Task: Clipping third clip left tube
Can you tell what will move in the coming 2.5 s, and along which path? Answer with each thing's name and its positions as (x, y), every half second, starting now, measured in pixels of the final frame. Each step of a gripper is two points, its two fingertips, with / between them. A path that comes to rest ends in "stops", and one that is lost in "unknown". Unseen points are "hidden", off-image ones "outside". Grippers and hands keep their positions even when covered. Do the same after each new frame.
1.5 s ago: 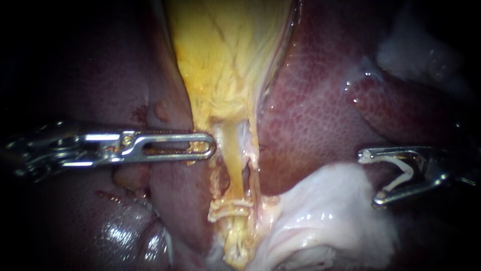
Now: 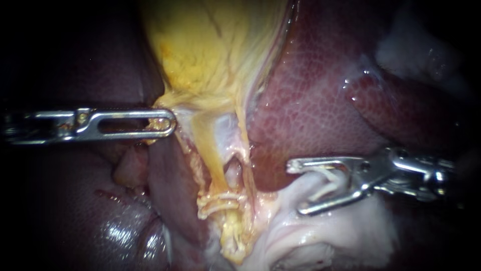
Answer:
white surgical clip: (320, 184) (288, 186) (257, 188) (233, 187) (222, 181) (216, 177)
right gripper: (288, 166)/(298, 212) (260, 169)/(265, 213) (232, 171)/(232, 213) (208, 172)/(208, 211) (192, 168)/(197, 205) (183, 166)/(190, 202)

